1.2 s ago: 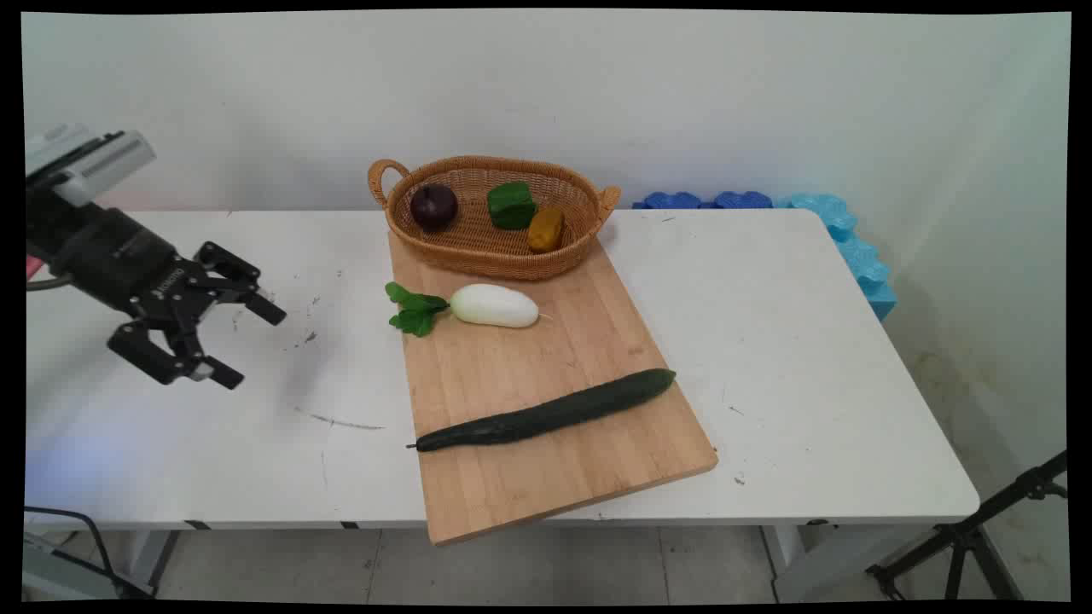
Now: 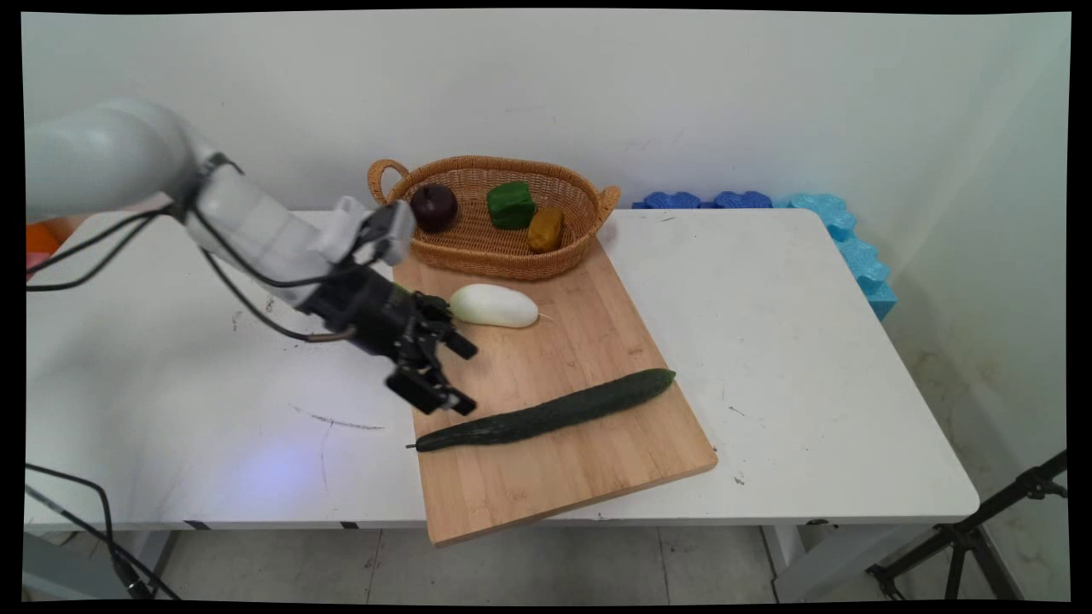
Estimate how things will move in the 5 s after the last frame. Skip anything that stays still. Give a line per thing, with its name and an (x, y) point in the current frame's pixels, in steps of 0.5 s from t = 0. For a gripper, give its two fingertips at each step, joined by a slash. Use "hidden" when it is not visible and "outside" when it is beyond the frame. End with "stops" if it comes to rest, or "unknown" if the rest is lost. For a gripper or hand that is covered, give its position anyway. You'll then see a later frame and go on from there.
long dark green cucumber: (548, 414) (548, 414) (548, 414) (551, 412) (553, 402) (553, 376) (544, 323) (518, 255) (478, 209) (454, 186) (457, 189)
black robot gripper: (471, 409)/(473, 353) (509, 418)/(505, 364) (546, 426)/(538, 374) (565, 427)/(559, 392) (567, 415)/(564, 390) (566, 390)/(563, 364) (553, 337)/(552, 311) (525, 268)/(525, 242) (485, 221)/(488, 197) (460, 197)/(465, 175) (462, 202)/(470, 180)

